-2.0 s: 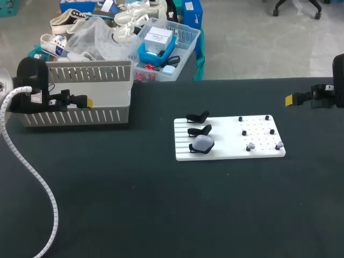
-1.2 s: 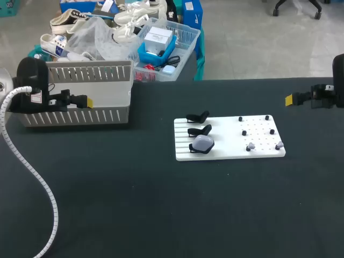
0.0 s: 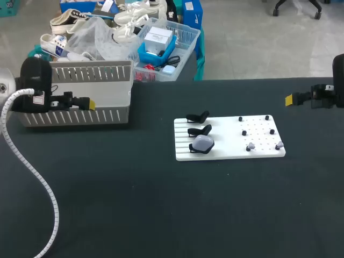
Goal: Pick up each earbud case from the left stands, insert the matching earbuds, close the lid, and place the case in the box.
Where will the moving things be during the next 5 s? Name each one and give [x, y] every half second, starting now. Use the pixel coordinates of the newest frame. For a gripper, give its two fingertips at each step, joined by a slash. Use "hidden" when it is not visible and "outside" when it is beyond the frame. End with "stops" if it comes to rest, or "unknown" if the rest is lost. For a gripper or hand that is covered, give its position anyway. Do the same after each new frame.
robot's left gripper: [69, 107]/[94, 107] [88, 98]/[108, 109] [104, 96]/[115, 115] [129, 104]/[132, 128] [150, 111]/[153, 136] [168, 119]/[171, 138] [177, 125]/[179, 137] [182, 132]/[184, 143] [187, 135]/[190, 147] [193, 137]/[195, 149] [196, 138]/[199, 148]

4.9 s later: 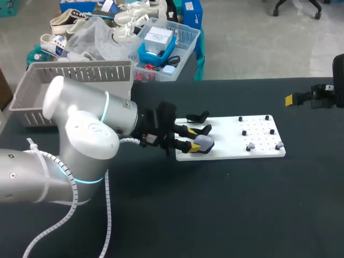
lavender earbud case: [203, 143] [200, 135] [197, 128] [193, 120] [196, 124] [200, 128] [202, 130] [202, 130] [200, 130] [201, 130] [205, 129]
robot's left gripper: [196, 137]/[198, 148] [198, 140]/[200, 146] [195, 131]/[197, 138] [189, 118]/[190, 125] [191, 122]/[193, 130] [197, 126]/[198, 134] [197, 127]/[198, 135] [197, 127]/[198, 135] [196, 128]/[197, 136] [197, 127]/[198, 135] [202, 127]/[203, 134]
robot's right gripper: [288, 103]/[312, 105] [288, 103]/[312, 105] [288, 103]/[312, 105] [288, 103]/[312, 105] [288, 103]/[312, 105] [288, 103]/[312, 105] [288, 103]/[312, 105] [288, 103]/[312, 105] [288, 103]/[312, 105] [283, 109]/[307, 110] [270, 118]/[293, 118]

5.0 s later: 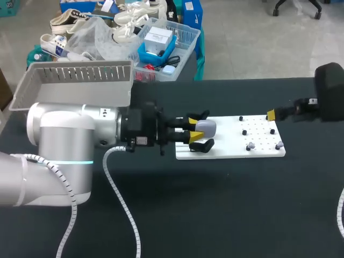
robot's right gripper: [270, 118]/[293, 118] [250, 127]/[275, 127] [238, 130]/[263, 131] [235, 130]/[260, 130] [228, 141]/[253, 138] [217, 143]/[243, 140] [217, 139]/[244, 137] [215, 138]/[244, 136] [214, 136]/[243, 134] [213, 129]/[243, 127] [223, 130]/[253, 127]

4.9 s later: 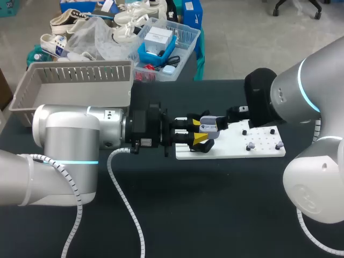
robot's right gripper: [219, 128]/[249, 125] [236, 142]/[268, 139] [251, 150]/[284, 148] [261, 154]/[296, 152] [275, 150]/[293, 149] [277, 148]/[292, 147] [276, 146]/[289, 144] [277, 145]/[290, 143] [277, 146]/[288, 144] [278, 146]/[286, 145] [279, 147]/[284, 146]

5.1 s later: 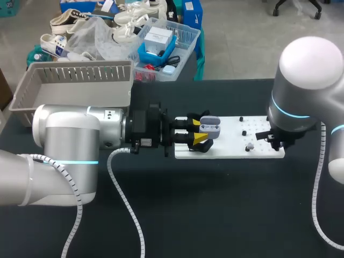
lavender earbud: [281, 145] [271, 133] [261, 121] [251, 119] [241, 117] [231, 114] [231, 115] [231, 115] [231, 116] [229, 116] [226, 116]
robot's right gripper: [279, 147]/[284, 146] [272, 139]/[277, 138] [260, 125]/[265, 124] [244, 123]/[250, 122] [227, 116]/[232, 115] [229, 118]/[235, 117] [242, 111]/[248, 112] [235, 117]/[241, 118] [230, 117]/[236, 118] [228, 116]/[234, 117] [224, 117]/[230, 119]

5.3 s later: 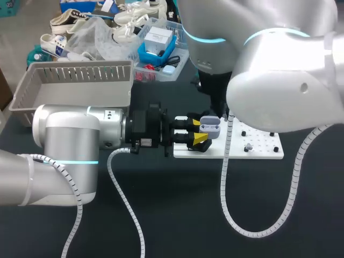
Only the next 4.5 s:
lavender earbud: [225, 116] hidden hidden hidden hidden [214, 123] [214, 124] [214, 125] stops
robot's right gripper: [225, 117]/[230, 119] [220, 118]/[225, 120] [223, 121]/[228, 123] [219, 119]/[224, 121] [217, 120]/[221, 122] [216, 122]/[221, 124] [216, 123]/[221, 125] [216, 124]/[220, 126] [214, 125]/[220, 127] [209, 120]/[218, 123]

